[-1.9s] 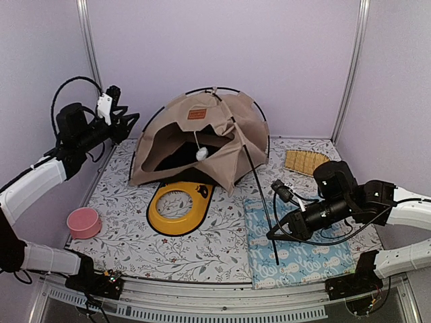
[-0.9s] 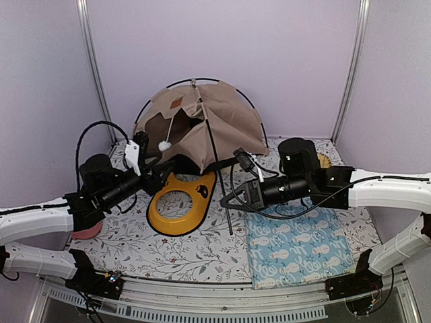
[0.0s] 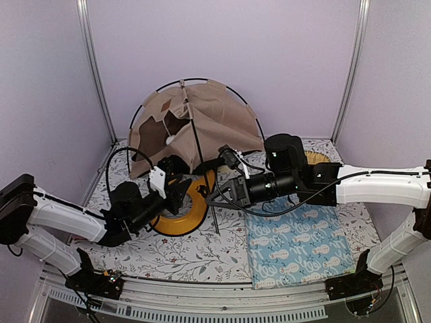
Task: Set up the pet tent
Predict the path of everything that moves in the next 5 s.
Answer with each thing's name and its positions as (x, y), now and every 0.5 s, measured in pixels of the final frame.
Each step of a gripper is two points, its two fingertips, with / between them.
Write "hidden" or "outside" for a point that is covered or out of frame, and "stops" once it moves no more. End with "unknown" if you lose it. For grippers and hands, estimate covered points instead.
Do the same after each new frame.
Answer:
robot's left gripper: (183, 175)/(191, 180) (187, 170)/(194, 175) (189, 171)/(194, 174) (195, 175)/(195, 175) (194, 200)/(194, 200) (186, 209)/(187, 209) (184, 212)/(184, 212) (182, 213)/(182, 214) (181, 214)/(181, 214) stops
robot's right gripper: (206, 203)/(207, 203) (205, 203)/(206, 203) (204, 203)/(205, 203) (201, 204)/(202, 204) (186, 198)/(187, 198) (180, 176)/(180, 176) (179, 171)/(180, 171) (180, 169)/(180, 169) (180, 169)/(180, 169) (180, 168)/(181, 168) (183, 171)/(184, 171)

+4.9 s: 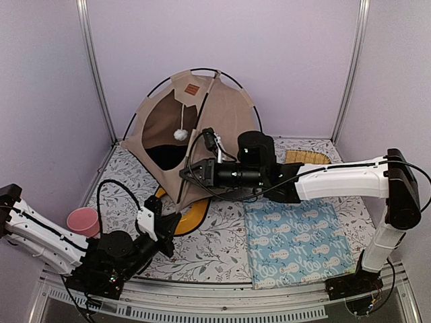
beige pet tent: (195, 137) (195, 137) (194, 137) (194, 136) (195, 134) (198, 133) (204, 133) (210, 131) (213, 135) (216, 147) (216, 147)
robot's left gripper: (181, 217)/(181, 217) (178, 215)/(179, 215) (180, 213)/(180, 213) (181, 212)/(181, 212) (182, 209)/(183, 210) (182, 202)/(187, 204) (163, 182)/(169, 183) (155, 177)/(164, 177) (146, 155)/(158, 154) (141, 154)/(156, 152) (147, 135)/(163, 135)
robot's right gripper: (183, 171)/(184, 171) (183, 170)/(184, 170) (183, 170)/(184, 170) (184, 172)/(185, 172) (187, 174)/(188, 174) (195, 175)/(196, 175) (225, 170)/(226, 170) (243, 168)/(244, 168) (259, 168)/(264, 168) (264, 167)/(279, 168) (263, 165)/(285, 167)

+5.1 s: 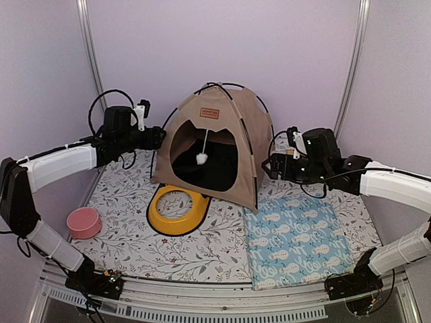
beige pet tent: (216, 147) (216, 147) (216, 145) (212, 139) (211, 135) (215, 128) (227, 132) (237, 137) (236, 144) (234, 147) (233, 146)
blue snowman-patterned mat: (297, 240) (297, 240) (296, 239) (291, 238) (279, 240) (279, 242) (279, 242) (276, 242) (251, 241) (226, 233) (214, 230)
robot's left gripper: (148, 132)/(165, 134) (158, 133)/(172, 136) (165, 136)/(170, 137) (167, 132)/(168, 132) (168, 127)/(169, 128) (170, 123)/(171, 123) (182, 126)/(184, 127) (189, 129)/(190, 129) (190, 137)/(191, 137) (185, 136)/(195, 141) (133, 125)/(153, 124)
robot's right gripper: (263, 164)/(286, 167) (253, 190)/(277, 189) (245, 235)/(272, 230) (246, 234)/(263, 230) (252, 233)/(253, 233) (240, 220)/(260, 218) (225, 234)/(252, 226) (228, 243)/(238, 239) (205, 238)/(205, 238) (181, 213)/(181, 213) (167, 199)/(167, 199)

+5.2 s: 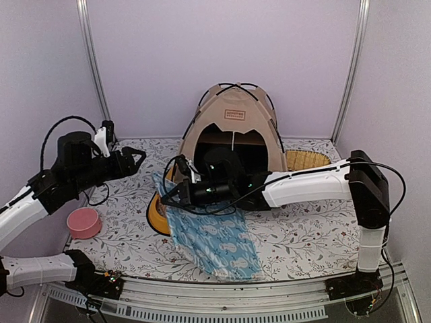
blue snowman-patterned mat: (209, 229) (207, 233) (206, 237) (207, 242) (208, 244) (210, 245) (208, 241) (206, 237) (206, 227) (207, 220) (214, 213)
robot's left gripper: (129, 159)/(146, 155) (142, 195)/(155, 186) (151, 202)/(157, 196) (150, 207)/(160, 200) (150, 241)/(164, 235) (162, 243)/(166, 241) (168, 228)/(168, 228) (162, 232)/(163, 232) (163, 215)/(164, 215) (167, 214)/(167, 214) (181, 203)/(181, 203)
robot's right gripper: (163, 200)/(163, 200) (158, 206)/(158, 206) (157, 211)/(160, 210) (207, 205)/(218, 204) (239, 220)/(253, 220) (240, 219)/(256, 218) (246, 220)/(264, 220) (252, 231)/(269, 233) (253, 233)/(265, 236) (256, 233)/(257, 234) (249, 222)/(249, 222)

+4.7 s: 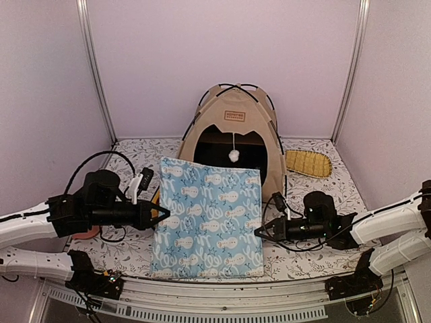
blue snowman-patterned mat: (208, 220) (219, 207) (216, 200) (214, 195) (214, 195) (218, 193) (218, 194) (219, 194) (220, 194) (218, 188) (222, 173)
robot's left gripper: (169, 214)/(170, 214) (194, 197)/(194, 197) (201, 190)/(201, 190) (200, 186)/(200, 186) (198, 183)/(204, 183) (183, 183)/(199, 185) (162, 203)/(178, 206) (157, 219)/(171, 221) (163, 226)/(173, 228) (172, 221)/(173, 221) (188, 194)/(188, 194)
robot's right gripper: (255, 233)/(255, 233) (249, 217)/(249, 217) (232, 210)/(232, 210) (232, 199)/(233, 199) (237, 196)/(237, 196) (255, 200)/(255, 200) (258, 202)/(264, 204) (255, 225)/(272, 228) (254, 241)/(267, 242) (251, 227)/(251, 227) (243, 206)/(244, 206)

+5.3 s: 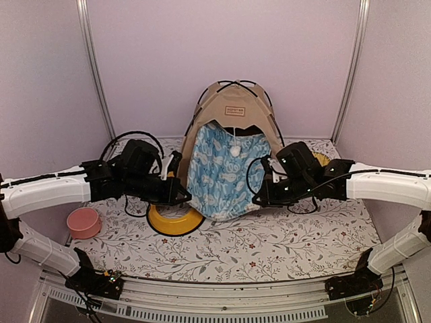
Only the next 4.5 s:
blue snowman-patterned mat: (226, 172) (228, 165) (230, 156) (231, 151) (232, 149) (232, 149) (232, 149) (232, 149) (233, 149) (236, 147)
robot's left gripper: (191, 198)/(191, 198) (201, 194)/(201, 194) (206, 173)/(206, 173) (212, 162)/(212, 162) (212, 157)/(212, 157) (213, 155)/(213, 155) (212, 158)/(213, 158) (207, 153)/(207, 153) (210, 148)/(210, 148) (216, 153)/(216, 153)
robot's right gripper: (254, 200)/(255, 200) (257, 173)/(257, 173) (254, 162)/(254, 162) (254, 156)/(254, 156) (255, 155)/(256, 155) (253, 157)/(261, 157) (245, 157)/(262, 157) (247, 162)/(263, 161) (245, 176)/(256, 175) (244, 180)/(255, 179)

